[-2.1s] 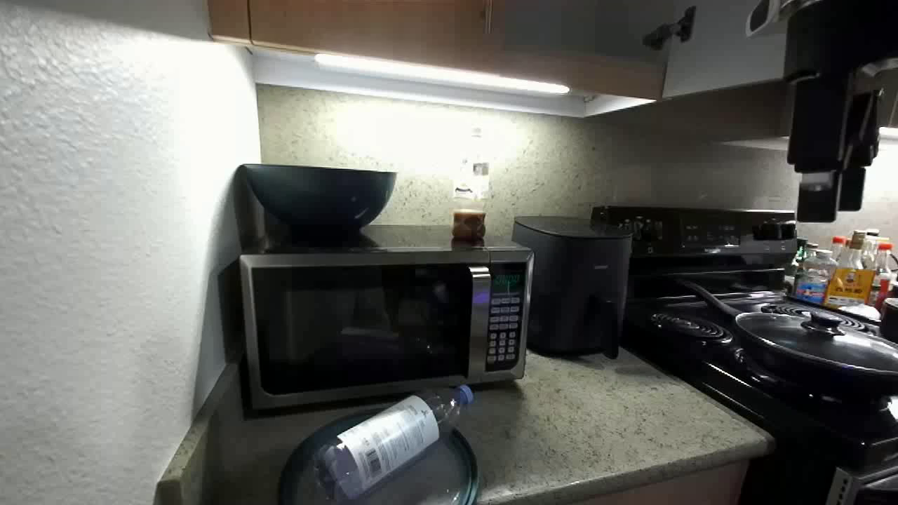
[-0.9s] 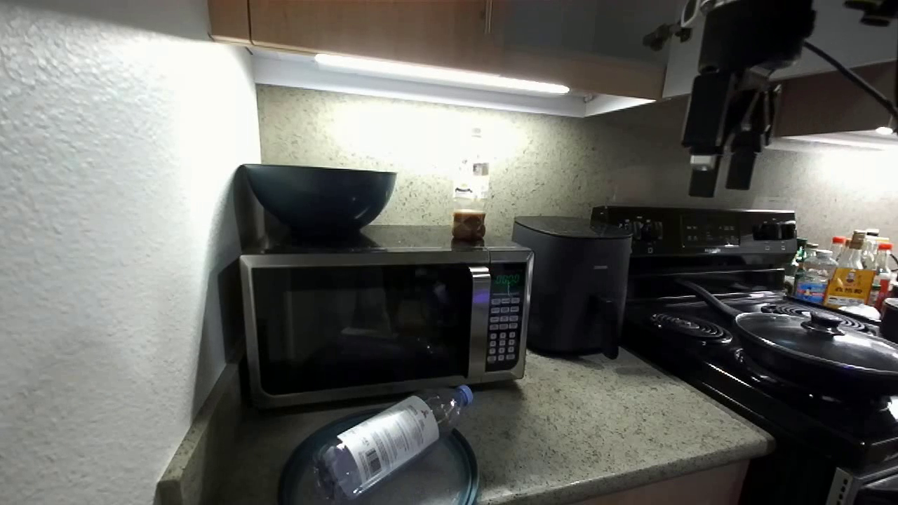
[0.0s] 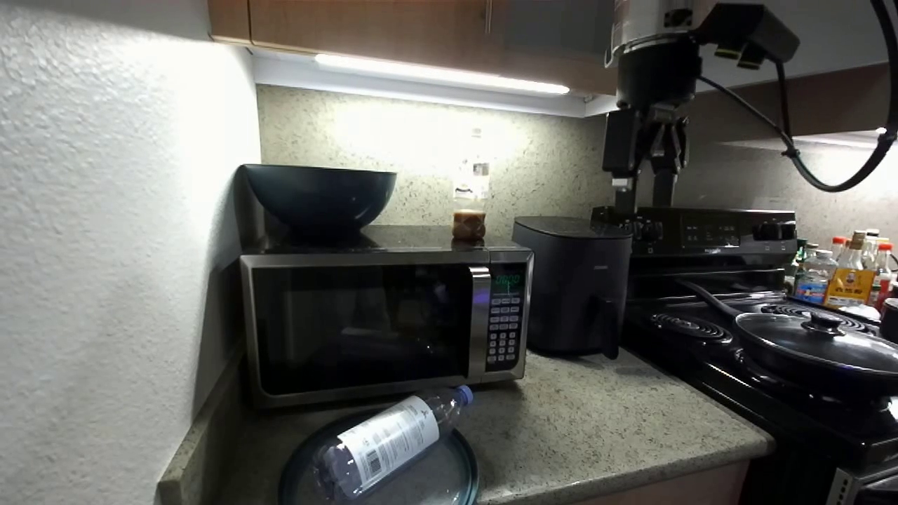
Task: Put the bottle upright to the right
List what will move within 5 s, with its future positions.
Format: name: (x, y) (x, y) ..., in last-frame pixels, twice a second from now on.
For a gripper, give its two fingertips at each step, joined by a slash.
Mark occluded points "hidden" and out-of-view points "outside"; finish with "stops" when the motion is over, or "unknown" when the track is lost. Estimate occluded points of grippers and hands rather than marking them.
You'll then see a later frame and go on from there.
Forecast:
gripper: (662, 208)/(626, 215) (544, 276)/(497, 269) (522, 292)/(473, 284) (479, 325)/(419, 294) (464, 346)/(401, 310) (452, 393)/(382, 360) (439, 417)/(373, 384) (447, 421)/(387, 391) (457, 436)/(404, 406) (465, 420)/(419, 389) (465, 419)/(420, 389)

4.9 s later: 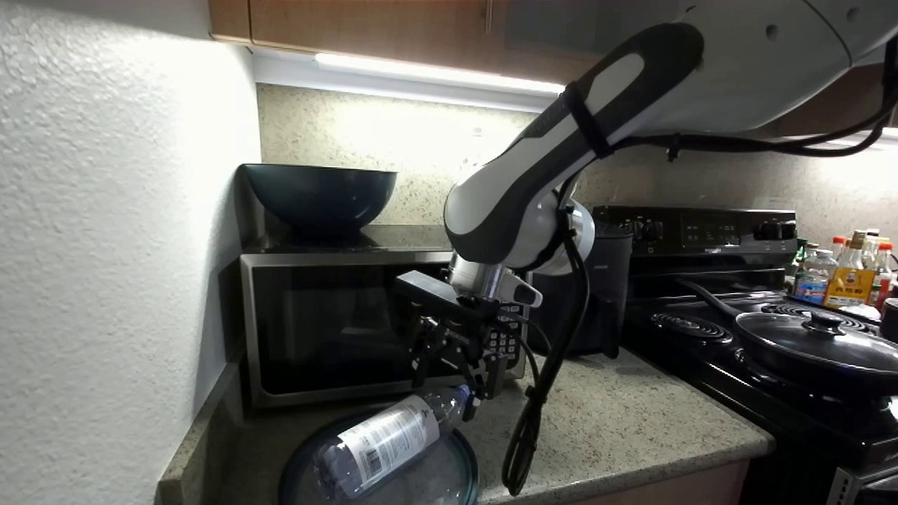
clear plastic water bottle with blue cap: (390, 442) (390, 441) (390, 441) (389, 442) (389, 442) (401, 436) (449, 440) (542, 434) (566, 408) (606, 375) (650, 342)
gripper: (465, 418)/(420, 388) (465, 422)/(421, 392) (463, 425)/(420, 395) (456, 431)/(414, 401) (450, 433)/(414, 409) (453, 422)/(424, 403) (509, 418)/(472, 402) (605, 408)/(562, 390) (623, 389)/(585, 365) (655, 374)/(621, 349) (709, 318)/(679, 293)

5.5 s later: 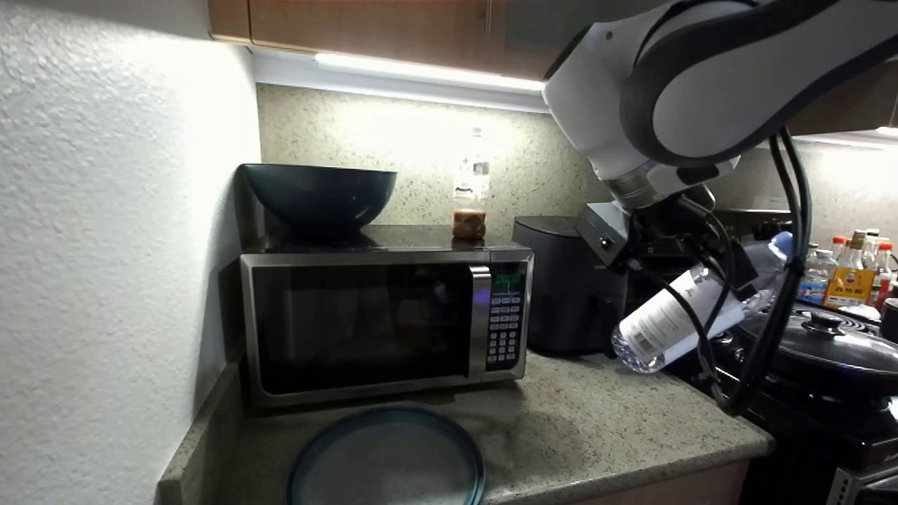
clear plastic water bottle with blue cap: (697, 306) (750, 292) (774, 288) (747, 290) (728, 296) (706, 312) (696, 326) (698, 331) (691, 341) (679, 349) (675, 353)
gripper: (742, 295)/(712, 271) (817, 262)/(773, 247) (809, 267)/(769, 252) (783, 265)/(750, 253) (751, 276)/(722, 263) (726, 293)/(698, 280) (720, 308)/(691, 299) (719, 305)/(691, 300) (709, 315)/(684, 309) (697, 324)/(672, 317) (697, 326)/(664, 316)

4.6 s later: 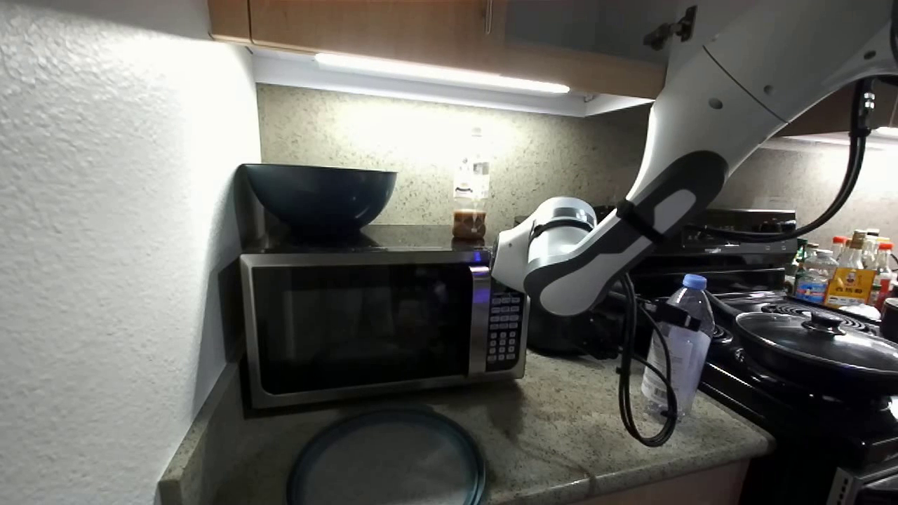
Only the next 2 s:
gripper: (696, 325)/(671, 317) (697, 326)/(662, 315) (704, 311)/(670, 301) (717, 264)/(680, 252) (760, 207)/(722, 191)

